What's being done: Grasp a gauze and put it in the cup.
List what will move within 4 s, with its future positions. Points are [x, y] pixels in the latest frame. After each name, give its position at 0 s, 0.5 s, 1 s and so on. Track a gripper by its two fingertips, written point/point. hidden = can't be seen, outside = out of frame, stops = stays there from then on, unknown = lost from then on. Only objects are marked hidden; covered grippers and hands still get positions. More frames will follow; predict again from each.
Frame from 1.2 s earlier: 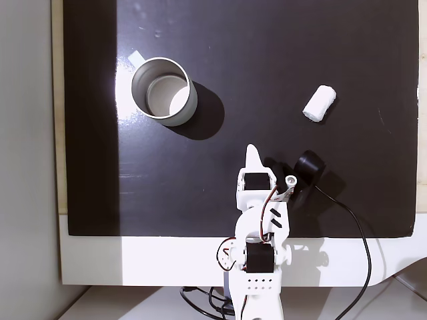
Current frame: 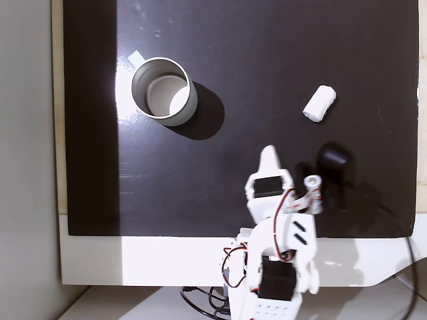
white gauze roll: [320, 103] [320, 103] [320, 103] [320, 103] [322, 106] [328, 102] hidden hidden hidden
gripper: [270, 149]/[269, 147] [327, 131]/[317, 109] [328, 127]/[311, 105] [333, 117]/[318, 97] [323, 117]/[311, 102] [326, 116]/[323, 112] [329, 87]/[326, 82] [234, 62]/[230, 57] [142, 95]/[137, 91]

